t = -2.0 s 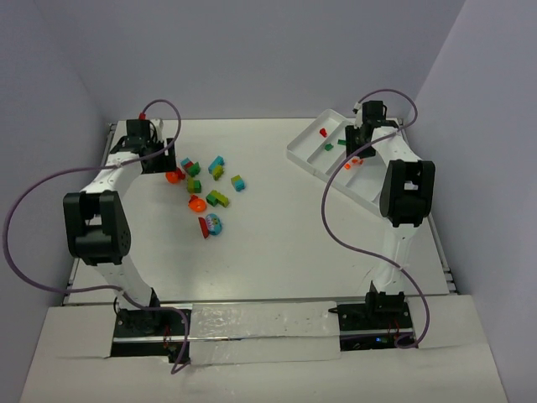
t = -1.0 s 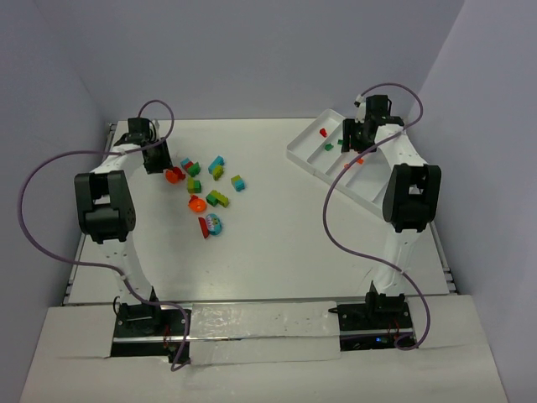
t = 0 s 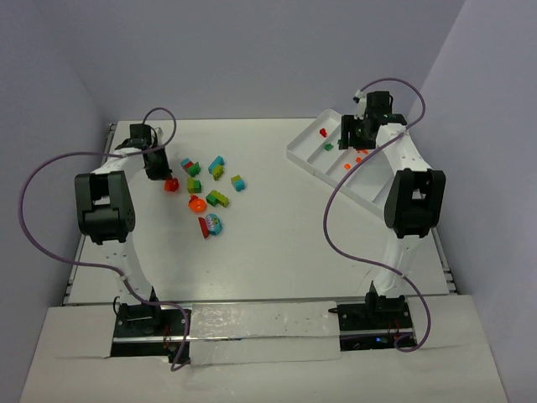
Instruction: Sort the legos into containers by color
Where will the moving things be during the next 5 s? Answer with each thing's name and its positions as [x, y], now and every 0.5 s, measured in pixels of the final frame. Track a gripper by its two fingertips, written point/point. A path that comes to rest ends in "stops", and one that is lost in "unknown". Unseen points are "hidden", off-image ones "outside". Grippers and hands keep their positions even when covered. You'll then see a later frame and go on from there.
red rounded lego: [172, 185] [186, 174] [205, 175] [211, 165] [210, 162] [211, 163] [213, 164] [227, 163] [276, 148] [322, 120] [326, 113]
orange round lego: [169, 182] [182, 172] [201, 172] [207, 162] [206, 160] [207, 161] [209, 162] [199, 160] [180, 155] [183, 157] [185, 160]
robot's left gripper: [171, 178]/[171, 178] [179, 168]/[179, 168] [208, 170]/[208, 170] [208, 151]/[209, 151] [208, 150]/[208, 150] [210, 150]/[211, 150] [213, 152]/[213, 152] [211, 153]/[211, 153] [180, 145]/[180, 145] [184, 147]/[185, 147] [186, 150]/[187, 150]
robot's right gripper: [339, 148]/[355, 148] [302, 155]/[316, 152] [242, 163]/[252, 158] [221, 169]/[227, 176] [217, 161]/[223, 171] [215, 163]/[219, 171] [215, 164]/[217, 168] [218, 167]/[220, 170] [277, 151]/[278, 154] [323, 119]/[327, 120] [327, 118]/[330, 118]

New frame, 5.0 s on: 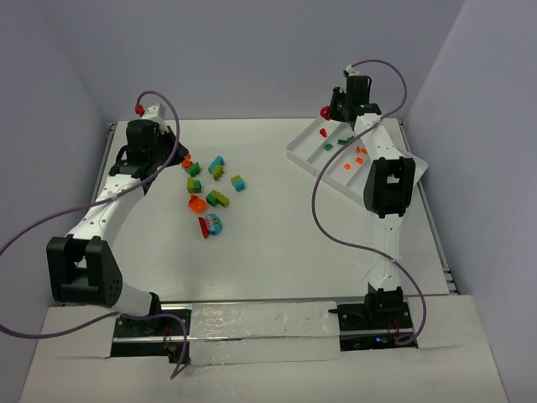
orange round lego: [185, 160] [185, 160] [187, 160] [200, 162] [210, 167] [208, 170] [209, 173] [209, 175] [255, 155] [329, 122] [365, 138]
robot's left gripper: [187, 150]/[187, 150] [187, 150]/[187, 150] [188, 150]/[188, 150] [203, 150]/[203, 150] [208, 155]/[208, 155] [206, 159]/[206, 159] [208, 162]/[208, 162] [209, 163]/[209, 163] [190, 151]/[184, 142] [165, 140]/[188, 136] [174, 154]/[200, 154]
robot's right gripper: [326, 114]/[330, 115] [325, 114]/[329, 115] [320, 111]/[335, 112] [269, 100]/[293, 93] [232, 165]/[240, 163] [226, 166]/[224, 168] [219, 170]/[218, 172] [214, 174]/[213, 174] [231, 173]/[230, 174] [343, 109]/[345, 110] [362, 137]/[366, 138]

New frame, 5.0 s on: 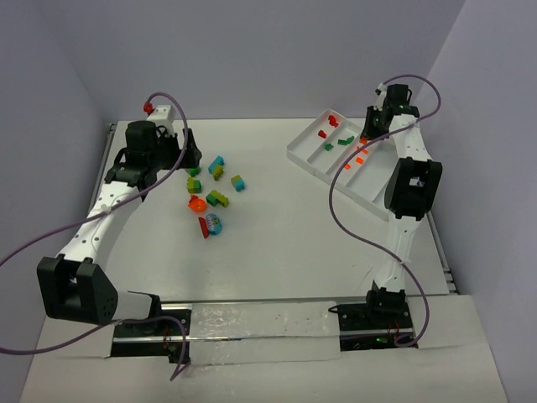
robot's left gripper: [174, 154]/[200, 154] [171, 152]/[198, 153] [167, 158]/[194, 158] [165, 180]/[183, 180] [183, 192]/[192, 192] [191, 206]/[197, 206] [190, 209]/[199, 207] [191, 210]/[201, 208] [197, 196]/[206, 199] [188, 207]/[197, 207] [198, 212]/[203, 211]
robot's right gripper: [362, 137]/[366, 138] [365, 137]/[370, 137] [357, 138]/[372, 138] [333, 123]/[358, 121] [317, 154]/[340, 153] [315, 154]/[337, 153] [309, 155]/[330, 154] [304, 158]/[325, 157] [301, 160]/[322, 158] stops

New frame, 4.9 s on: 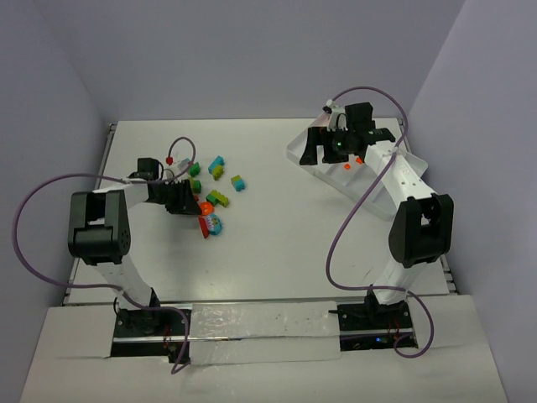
orange round lego: [206, 208] [203, 210] [206, 209] [206, 208] [207, 208] [207, 207] [216, 184] [228, 187] [263, 177] [300, 165] [344, 157]
robot's left gripper: [196, 212]/[202, 211] [198, 208]/[198, 207] [191, 189]/[196, 188] [194, 207]/[200, 205] [199, 212]/[203, 210] [204, 209]/[204, 209] [214, 185]/[214, 185] [226, 189]/[226, 189] [229, 190]/[229, 190] [195, 175]/[213, 174] [170, 182]/[192, 178]
robot's right gripper: [300, 163]/[321, 161] [300, 163]/[321, 161] [289, 171]/[309, 168] [287, 172]/[307, 168] [287, 172]/[307, 168] [287, 173]/[306, 170] [251, 190]/[265, 182] [231, 192]/[241, 187] [235, 188]/[235, 188] [282, 174]/[282, 174] [349, 159]/[349, 159]

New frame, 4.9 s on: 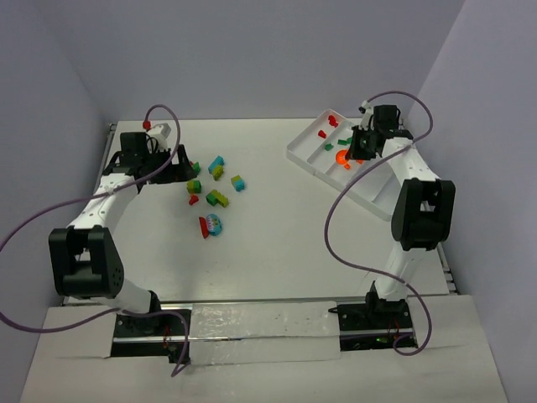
orange round lego: [343, 157] [347, 160] [352, 165] [350, 165] [350, 165] [350, 165] hidden [350, 165] stops
small red lego: [194, 199] [194, 199] [194, 199] [194, 199] [193, 197] hidden [224, 205] [237, 214] [239, 216] [238, 216] [239, 224]
tiny orange lego: [191, 202] [191, 202] [191, 202] [191, 202] hidden hidden hidden [239, 211] [240, 212] hidden hidden
robot's left gripper: [173, 177]/[195, 174] [164, 190]/[183, 184] [176, 196]/[184, 195] [188, 200]/[197, 201] [193, 200]/[194, 200] [192, 184]/[192, 184] [218, 206]/[218, 206] [234, 217]/[234, 217] [236, 218]/[236, 218] [236, 219]/[236, 219] [237, 225]/[237, 225]
robot's right gripper: [347, 157]/[347, 157] [351, 161]/[352, 161] [344, 161]/[361, 163] [343, 148]/[360, 151] [328, 145]/[346, 147] [286, 156]/[300, 155] [255, 179]/[266, 176] [238, 206]/[246, 202] [236, 212]/[242, 210] [237, 212]/[238, 212] [250, 186]/[251, 185]

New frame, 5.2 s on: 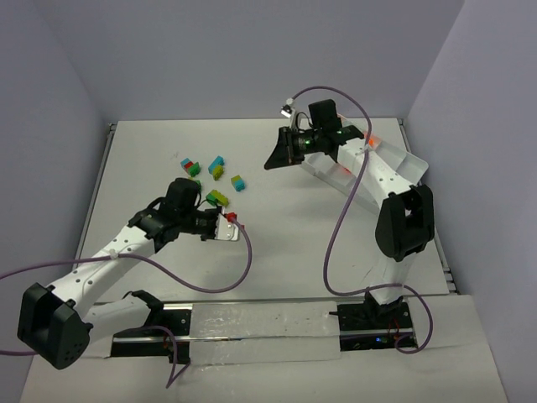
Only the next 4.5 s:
small red lego: [240, 227] [254, 196] [261, 184] [259, 186] [256, 192] [259, 193] [255, 189] [254, 189] [254, 187] [270, 165]
robot's left gripper: [237, 228]/[237, 228] [254, 191]/[254, 191] [258, 186]/[258, 186] [257, 188]/[257, 188] [254, 195]/[254, 195] [258, 197]/[258, 197] [254, 192]/[254, 192] [253, 191]/[253, 191] [253, 191]/[253, 191] [243, 183]/[259, 201]
robot's right gripper: [265, 167]/[267, 167] [343, 154]/[345, 154] [356, 149]/[359, 150] [353, 146]/[366, 147] [326, 141]/[337, 142] [263, 175]/[270, 175] [252, 193]/[257, 193] [252, 191]/[257, 193] [254, 189]/[256, 190] [266, 176]/[268, 177]

